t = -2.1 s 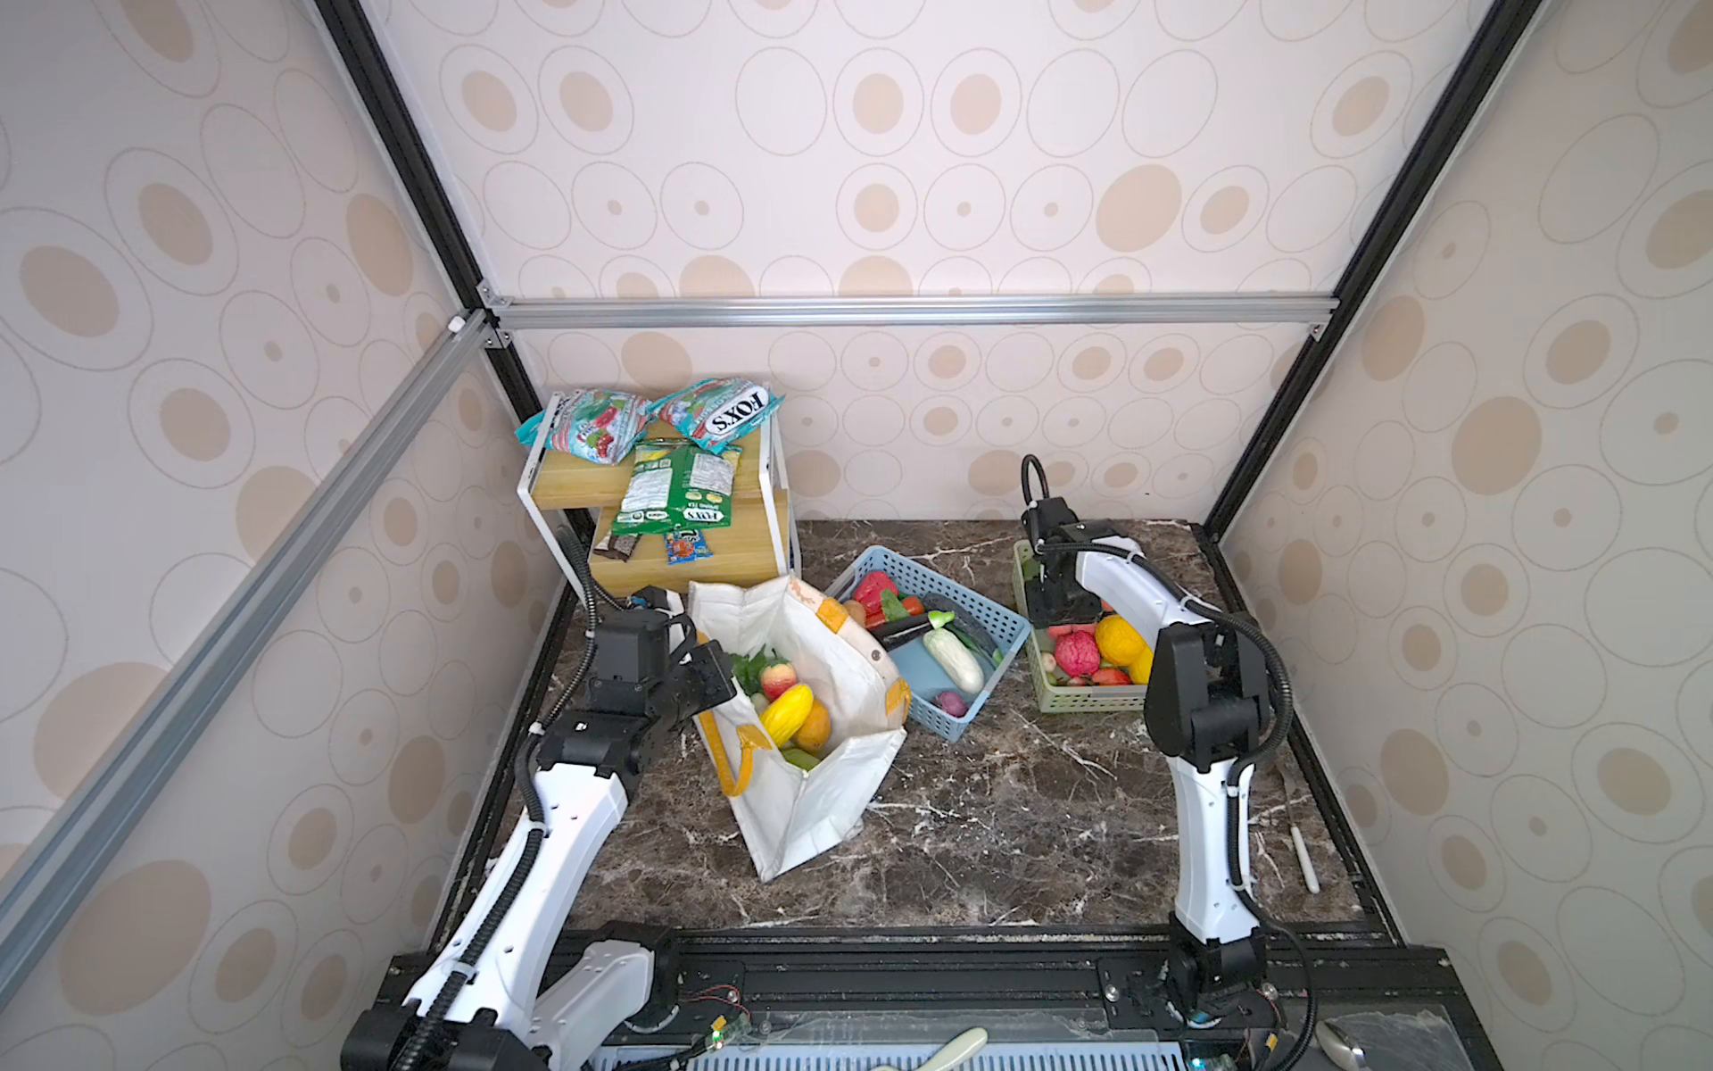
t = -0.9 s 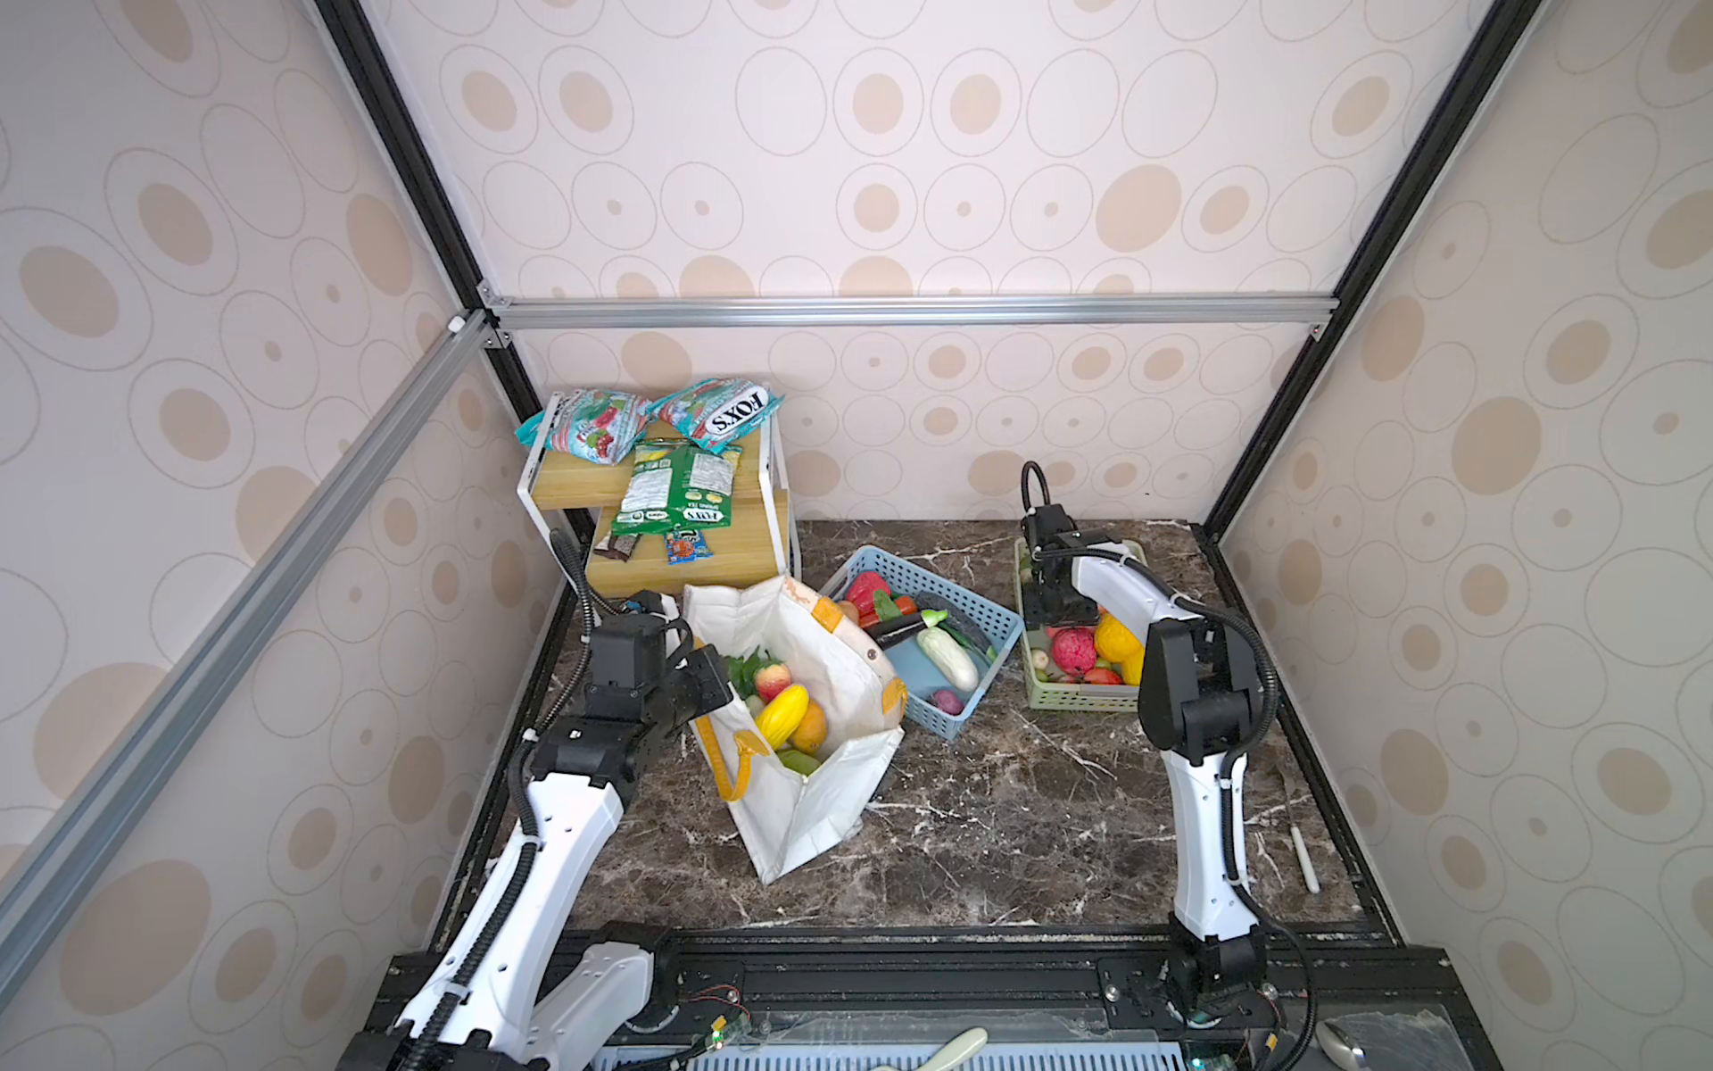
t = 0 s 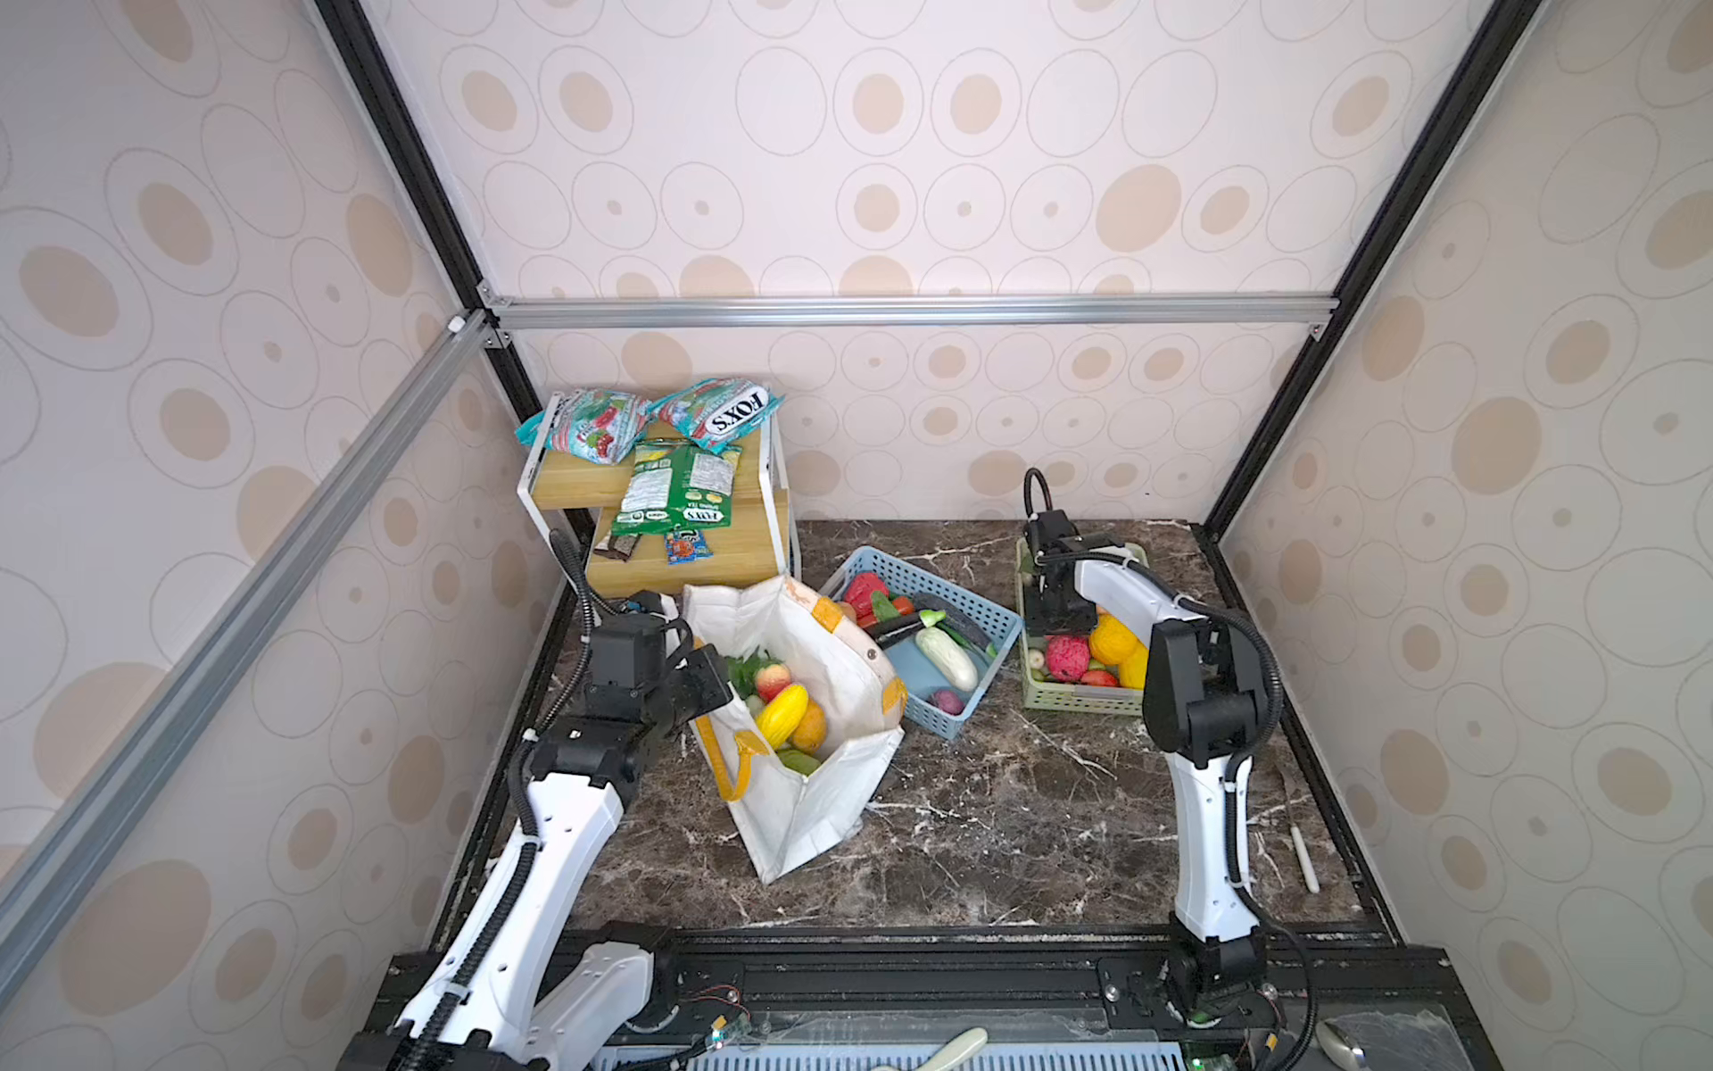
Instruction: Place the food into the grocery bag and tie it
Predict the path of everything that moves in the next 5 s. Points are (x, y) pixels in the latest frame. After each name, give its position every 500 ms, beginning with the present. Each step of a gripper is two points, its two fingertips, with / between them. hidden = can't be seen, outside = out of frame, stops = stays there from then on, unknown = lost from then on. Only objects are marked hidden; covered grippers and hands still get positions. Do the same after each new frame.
robot's right gripper: (1040, 632)/(1069, 631) (1042, 621)/(1071, 621) (1047, 608)/(1077, 608) (1044, 593)/(1074, 596) (1026, 590)/(1057, 591) (988, 583)/(1020, 582) (949, 581)/(981, 578) (913, 600)/(946, 595) (878, 618)/(911, 610) (828, 645)/(859, 636) (805, 672)/(836, 662)

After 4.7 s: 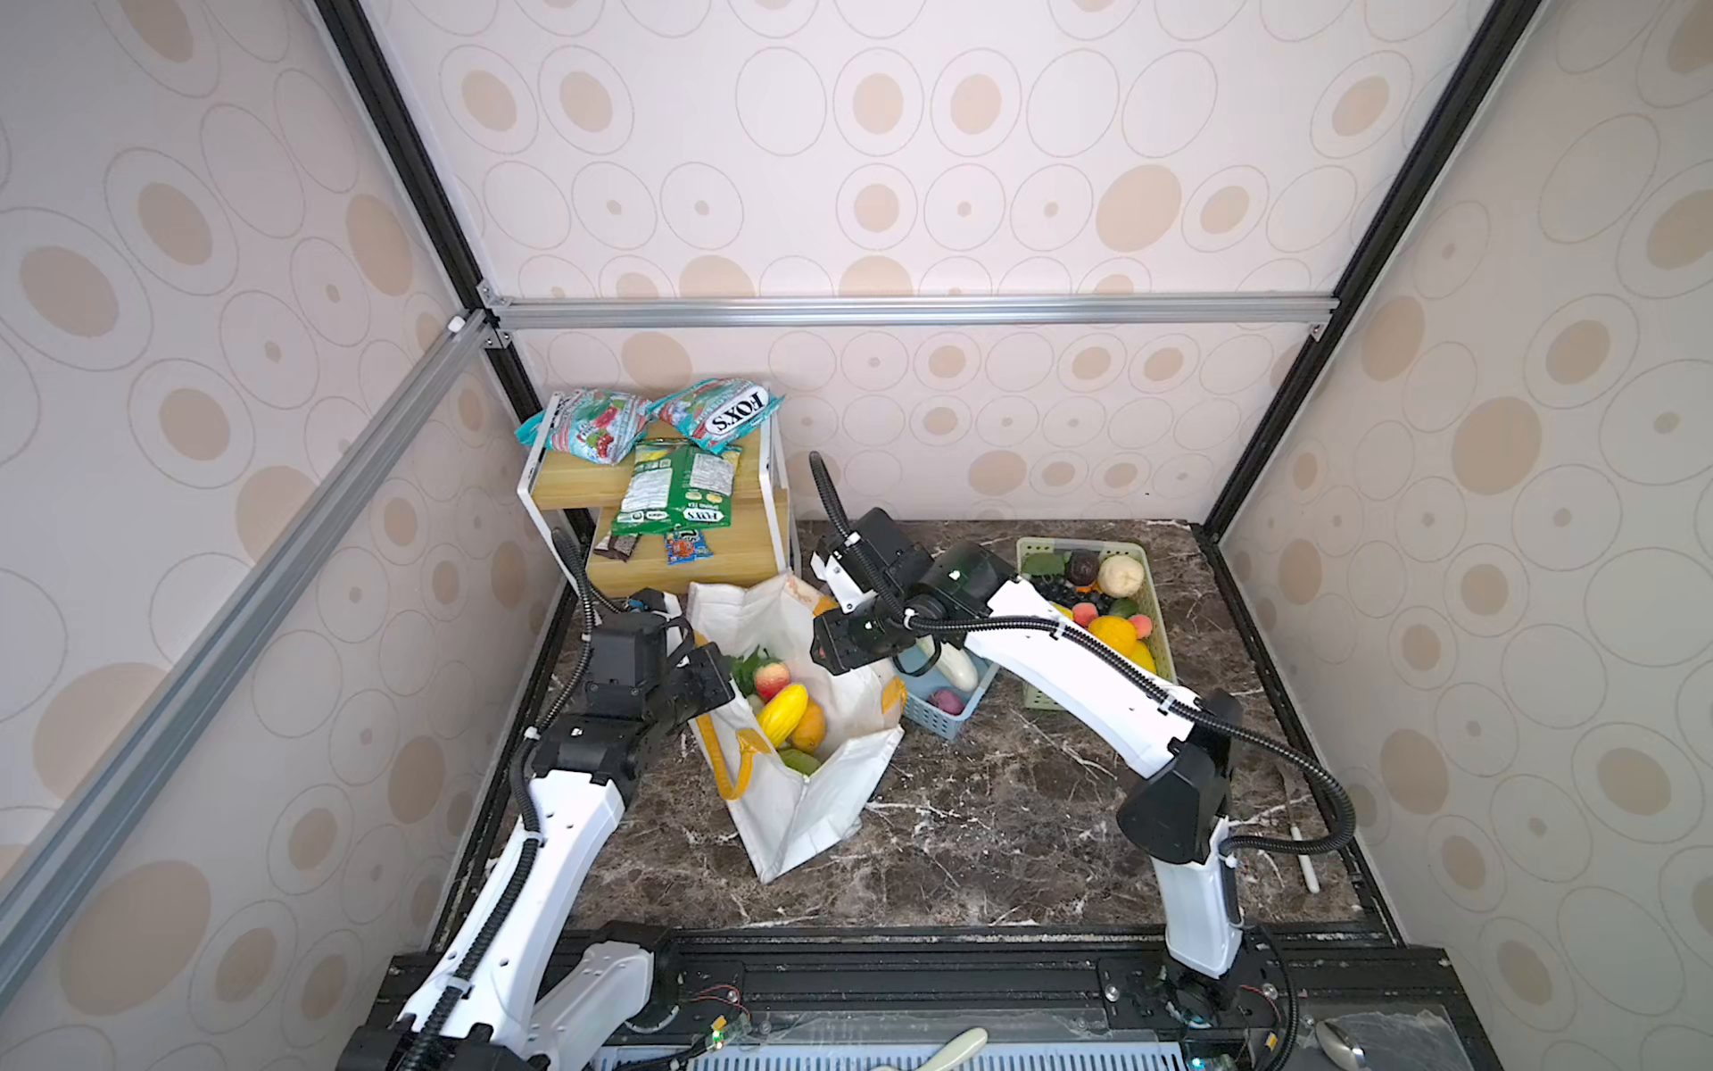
robot's right gripper: (815, 656)/(846, 646) (799, 684)/(829, 673) (788, 706)/(817, 695) (783, 727)/(811, 715) (779, 739)/(806, 727) (777, 746)/(812, 731) (779, 740)/(818, 723) (798, 682)/(840, 666) (867, 625)/(898, 617) (885, 646)/(917, 639) (878, 666)/(887, 665)

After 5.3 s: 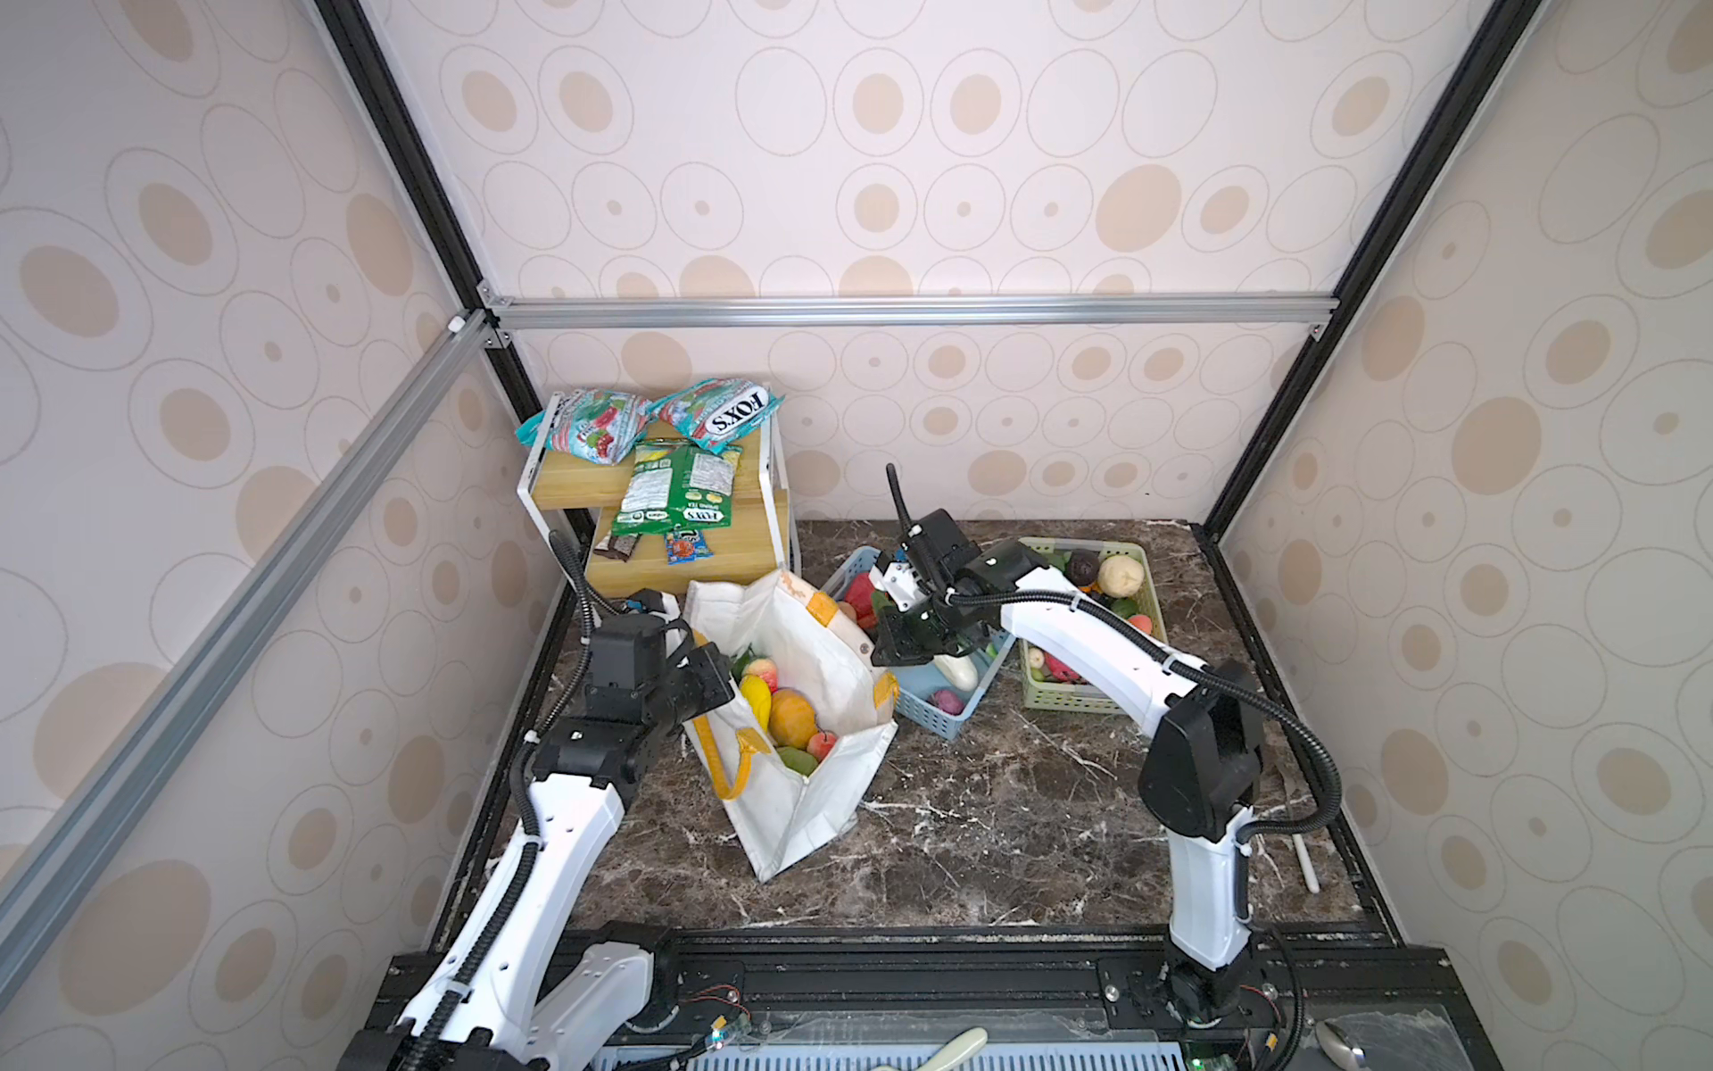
pink dragon fruit: (1065, 656) (1065, 656) (1065, 656) (1065, 656) (1065, 656) (1065, 656) (1065, 656) (1065, 658) (1065, 657) (1067, 638) (1068, 617)
robot's right gripper: (875, 660)/(877, 660) (871, 647)/(873, 647) (870, 650)/(887, 650) (945, 593)/(982, 596) (1043, 603)/(1089, 610) (1058, 634)/(1100, 641) (1052, 645)/(1094, 653) (1049, 652)/(1093, 661) (1051, 652)/(1090, 659) (1050, 632)/(1088, 639) (1047, 614)/(1085, 622)

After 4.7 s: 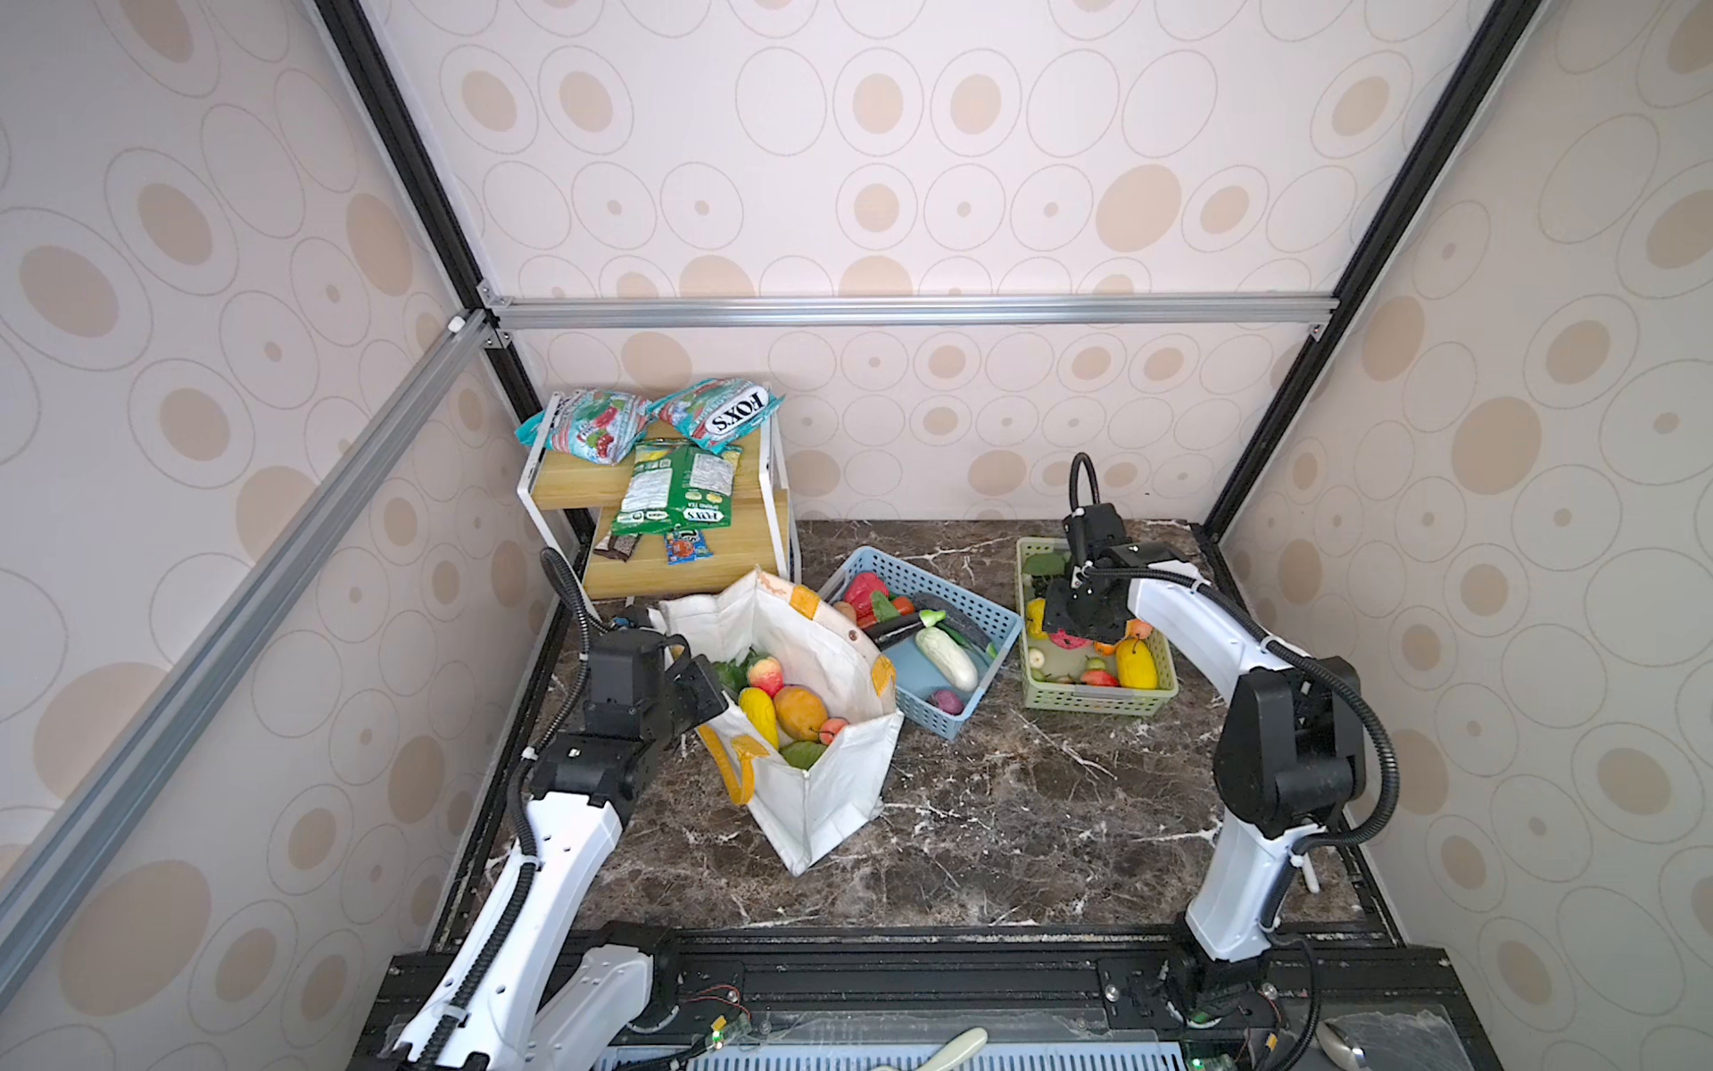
pink dragon fruit: (1068, 627) (1068, 610) (1018, 597) (968, 584) (918, 570) (873, 594) (832, 632) (803, 661) (788, 684) (792, 707) (790, 715)
round orange: (1103, 635) (1068, 653) (1068, 653) (1068, 653) (1068, 653) (1068, 653) hidden (1068, 653) stops
robot's right gripper: (1051, 624)/(1089, 631) (1045, 601)/(1082, 610) (1000, 589)/(1037, 596) (949, 578)/(987, 583) (903, 578)/(941, 580) (865, 598)/(902, 596) (823, 638)/(860, 633) (793, 671)/(829, 662) (776, 695)/(811, 683) (780, 724)/(813, 709) (780, 733)/(813, 717)

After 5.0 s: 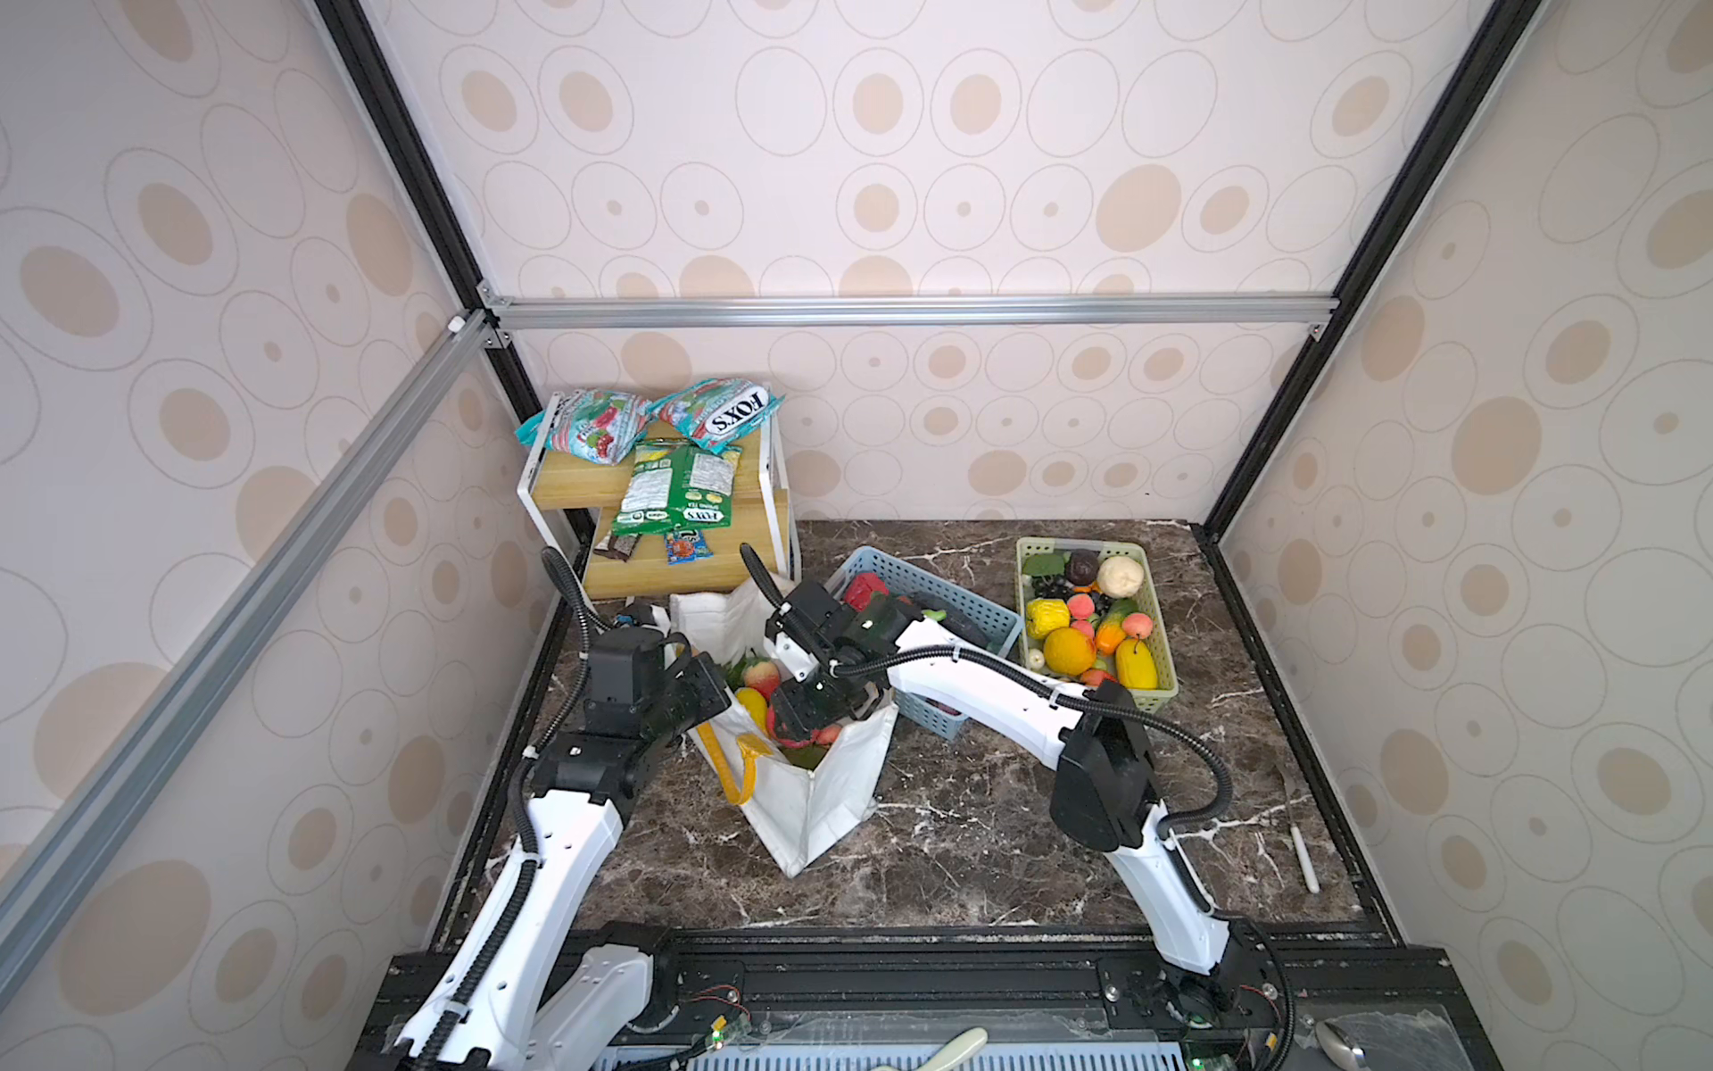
robot's right gripper: (780, 733)/(813, 717) (779, 737)/(814, 718) (777, 741)/(821, 717) (801, 669)/(849, 649) (852, 643)/(891, 631) (866, 651)/(886, 645) (853, 677)/(868, 672) (821, 707)/(837, 700) (815, 722)/(835, 713) (860, 663)/(896, 653) (987, 610)/(1032, 613)

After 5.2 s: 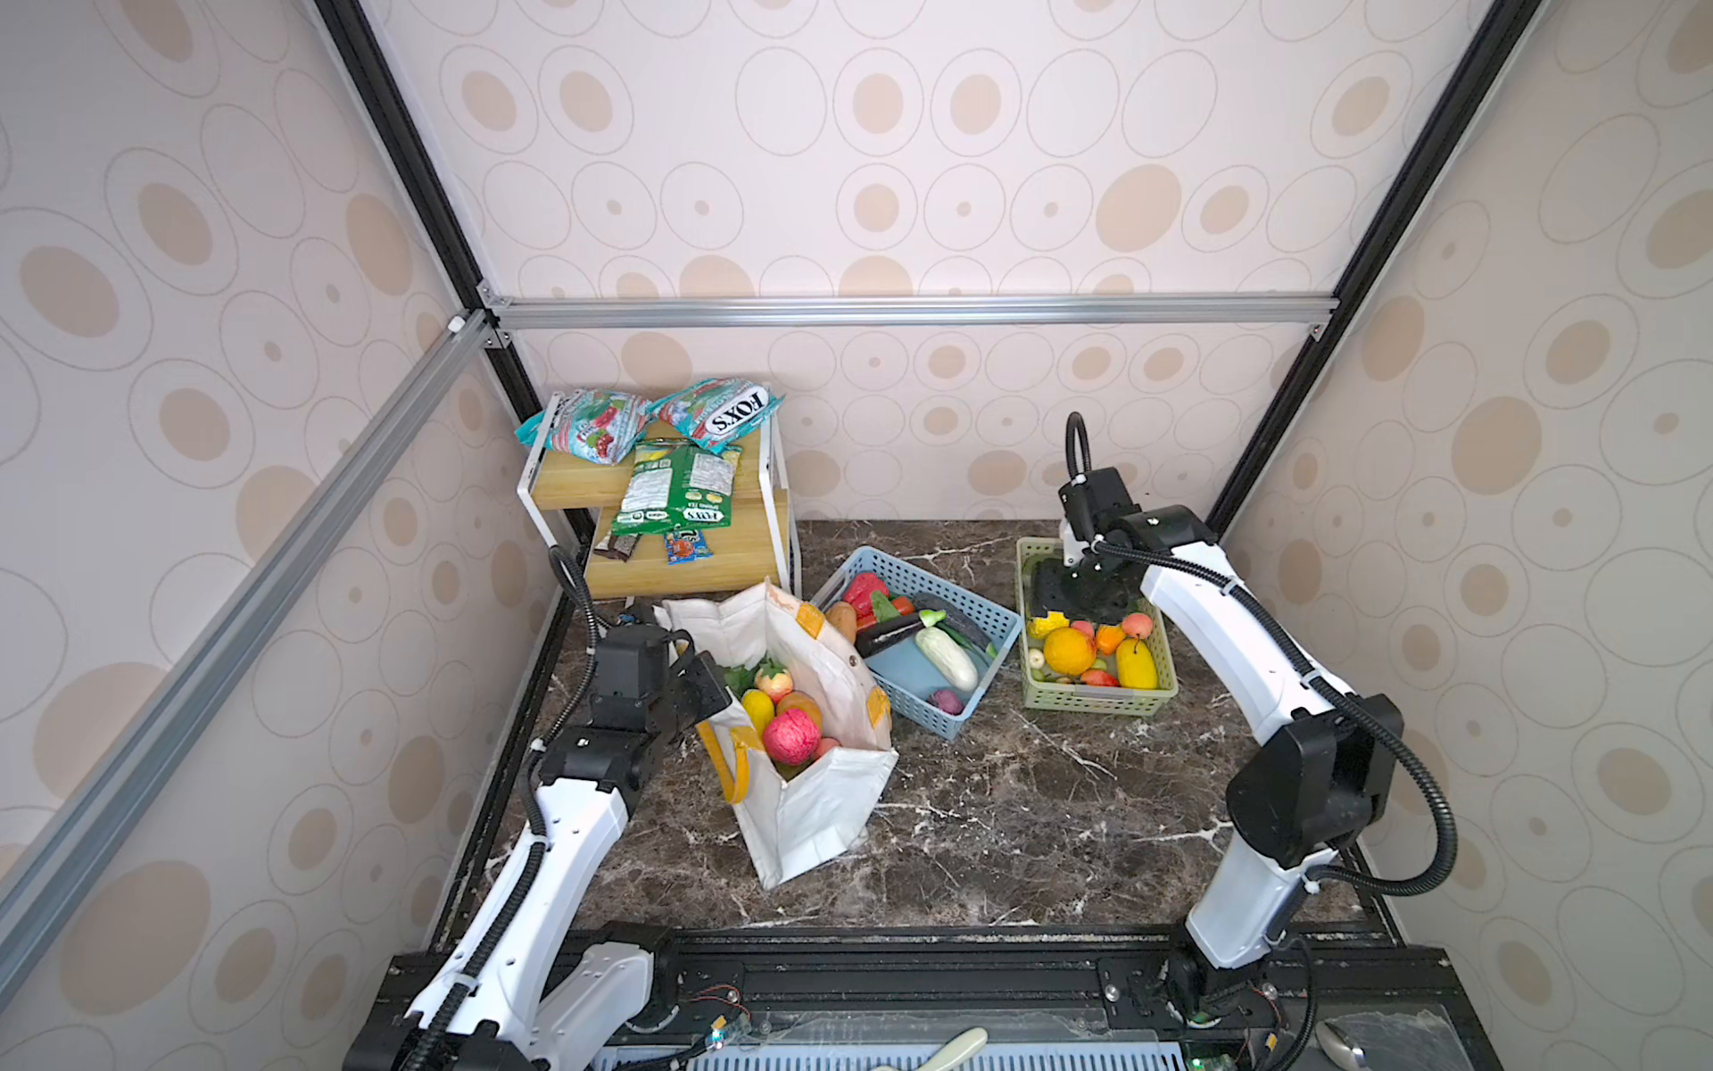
yellow mango: (1135, 664) (1135, 664) (1135, 664) (1135, 666) (1135, 668) (1135, 670) (1132, 672) (1127, 672) (1125, 664) (1116, 646) (1100, 629)
robot's right gripper: (1031, 607)/(1078, 613) (1104, 630)/(1148, 631) (1116, 653)/(1159, 653) (1116, 664)/(1155, 663) (1120, 667)/(1159, 667) (1115, 674)/(1157, 675) (1118, 676)/(1151, 678) (1110, 673)/(1143, 676) (1109, 656)/(1141, 660) (1104, 634)/(1134, 639) (1089, 615)/(1119, 622)

